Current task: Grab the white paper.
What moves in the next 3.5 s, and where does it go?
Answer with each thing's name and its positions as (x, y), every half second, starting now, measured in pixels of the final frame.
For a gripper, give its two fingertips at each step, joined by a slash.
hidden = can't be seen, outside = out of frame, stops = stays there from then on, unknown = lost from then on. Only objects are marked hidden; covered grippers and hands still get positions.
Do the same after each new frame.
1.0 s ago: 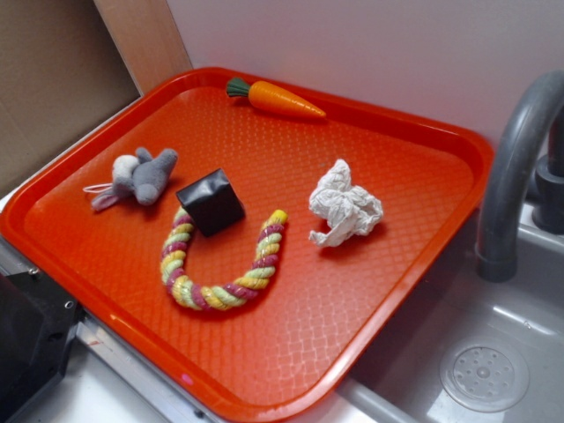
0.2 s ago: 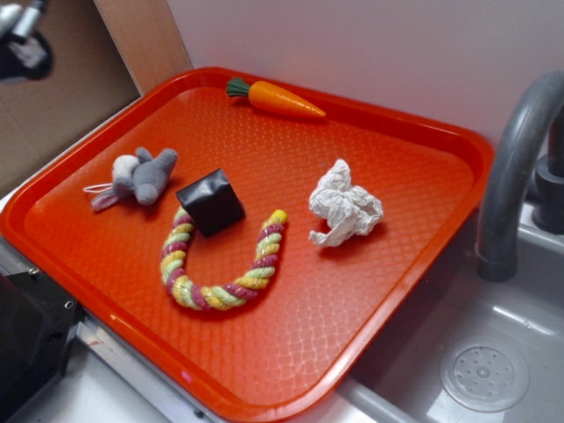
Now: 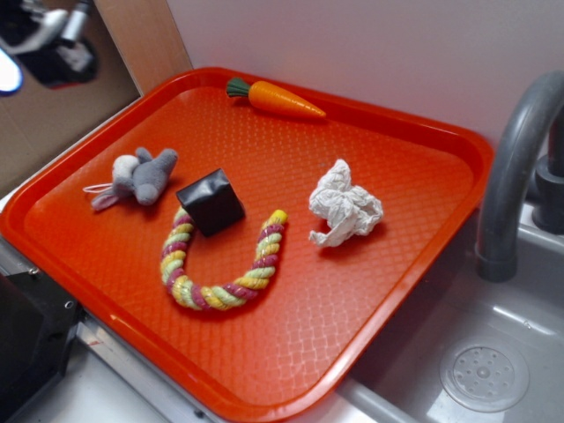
crumpled white paper: (345, 205) (345, 205) (345, 205) (345, 203) (345, 202) (294, 165) (209, 106) (124, 47)
robot's right gripper: (25, 84)/(84, 76) (165, 103)/(227, 95) (260, 162)/(331, 155) (317, 186)/(391, 184) (342, 197)/(414, 202) (348, 201)/(402, 209) (298, 163)/(330, 171) (186, 50)/(207, 55)

